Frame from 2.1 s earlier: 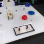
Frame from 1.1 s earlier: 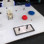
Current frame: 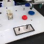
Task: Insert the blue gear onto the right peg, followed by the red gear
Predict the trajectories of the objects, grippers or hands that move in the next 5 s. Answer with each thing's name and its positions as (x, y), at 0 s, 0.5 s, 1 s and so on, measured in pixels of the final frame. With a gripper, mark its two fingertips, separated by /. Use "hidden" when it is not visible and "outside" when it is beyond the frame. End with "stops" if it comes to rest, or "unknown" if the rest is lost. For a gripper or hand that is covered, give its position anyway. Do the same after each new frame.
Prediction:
blue gear: (31, 13) (31, 13) (31, 13) (31, 13) (33, 13) (34, 12) (34, 10) (34, 10) (33, 11) (33, 15) (31, 20)
robot gripper: (32, 9)/(40, 8) (30, 13)/(38, 12) (29, 14)/(37, 13) (29, 14)/(37, 13) (31, 14)/(36, 13) (31, 13)/(37, 12) (31, 11)/(37, 10) (30, 12)/(38, 10) (30, 13)/(37, 11) (29, 16)/(37, 15) (27, 22)/(36, 20)

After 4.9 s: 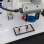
blue gear: (32, 19) (29, 23) (28, 25) (28, 25) (28, 25) (28, 25) (28, 25) (28, 26) (27, 28) (27, 28) (27, 28)
robot gripper: (28, 21)/(36, 19) (25, 25)/(34, 23) (24, 27)/(32, 25) (24, 27)/(32, 25) (24, 27)/(32, 25) (24, 27)/(32, 25) (24, 27)/(32, 26) (24, 28)/(32, 27) (24, 30)/(32, 28) (22, 30)/(34, 28) (23, 24)/(35, 22)

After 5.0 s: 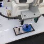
red gear: hidden (25, 17) (25, 17) (25, 17) (25, 17) (25, 17) (26, 16) (28, 14) (29, 15) (30, 19) (31, 23)
robot gripper: (23, 24)/(35, 22) (23, 19)/(35, 17) (22, 17)/(33, 15) (21, 19)/(31, 17) (21, 19)/(30, 18) (22, 19)/(29, 18) (24, 18)/(29, 17) (25, 16)/(31, 14) (26, 17)/(32, 16) (27, 22)/(34, 20) (28, 26)/(34, 24)

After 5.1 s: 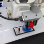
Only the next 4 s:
red gear: (31, 24) (30, 25) (30, 24) (30, 24) (29, 24) (29, 23) (29, 24) (28, 25) (28, 27)
robot gripper: (28, 27)/(34, 25) (28, 28)/(34, 26) (28, 27)/(34, 25) (27, 26)/(33, 25) (26, 26)/(32, 25) (26, 26)/(32, 24) (26, 26)/(32, 24) (25, 27)/(32, 26) (25, 29)/(31, 27)

